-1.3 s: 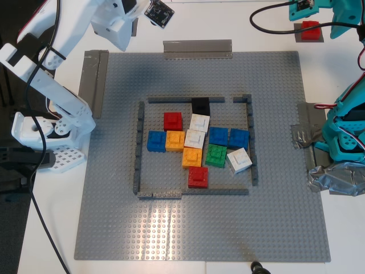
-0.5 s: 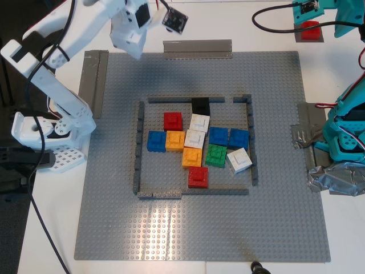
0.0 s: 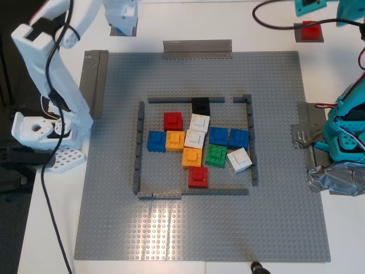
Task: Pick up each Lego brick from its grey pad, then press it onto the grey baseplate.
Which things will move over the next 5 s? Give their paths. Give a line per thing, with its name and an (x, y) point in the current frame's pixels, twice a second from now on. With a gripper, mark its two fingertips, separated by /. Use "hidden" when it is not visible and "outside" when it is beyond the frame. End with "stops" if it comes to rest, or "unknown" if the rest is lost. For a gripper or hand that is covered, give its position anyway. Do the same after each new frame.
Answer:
blue Lego brick: (124, 25) (124, 25) (124, 25) (124, 25) (124, 24) (124, 23) (125, 20) (131, 40) (138, 59) (145, 90) (151, 112)
robot's left gripper: (337, 24)/(337, 24) (327, 17)/(327, 17) (319, 19)/(318, 14) (318, 27)/(315, 16) (313, 25)/(310, 15) (312, 27)/(309, 17) (310, 32)/(307, 23) (310, 32)/(309, 28) (308, 24)/(306, 20) (291, 10)/(287, 6) (261, 47)/(256, 44)
robot's right gripper: (131, 36)/(131, 36) (125, 20)/(125, 20) (123, 23)/(125, 11) (124, 27)/(126, 18) (125, 26)/(126, 18) (125, 25)/(126, 20) (126, 22)/(127, 17) (129, 22)/(131, 17) (134, 60)/(139, 56) (140, 97)/(146, 96) (145, 111)/(152, 111)

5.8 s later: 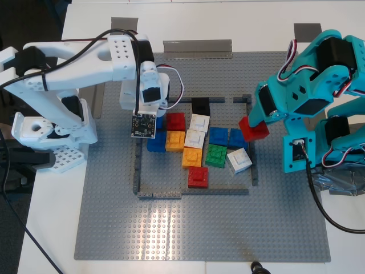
blue Lego brick: (154, 120) (157, 122) stops
red Lego brick: (254, 128) (250, 173) (246, 181) (244, 180) (242, 179) (244, 182) (242, 180) (241, 178) stops
robot's left gripper: (257, 127)/(252, 128) (252, 177)/(247, 179) (248, 181)/(242, 181) (238, 178)/(232, 178) (239, 180)/(233, 180) (243, 185)/(237, 185) (236, 180)/(231, 180) (235, 178)/(230, 179) (236, 178)/(230, 179) (239, 178)/(233, 178) (242, 178)/(236, 178)
robot's right gripper: (147, 117)/(153, 117) (151, 116)/(156, 117) (157, 121)/(163, 121) (157, 122)/(165, 122) (149, 123)/(159, 123) (156, 111)/(170, 109) (150, 73)/(151, 73) (138, 47)/(138, 47) (126, 37)/(127, 37) (127, 36)/(128, 36) (122, 36)/(122, 36)

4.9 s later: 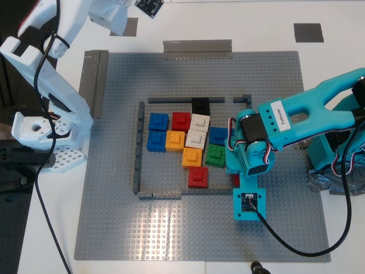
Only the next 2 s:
robot's left gripper: (242, 178)/(236, 178) (246, 180)/(233, 180) (250, 179)/(235, 179) (247, 174)/(231, 174) (236, 82)/(236, 81)
robot's right gripper: (122, 36)/(123, 36) (118, 34)/(119, 34) (116, 45)/(117, 45) (119, 51)/(119, 51) (117, 56)/(118, 56)

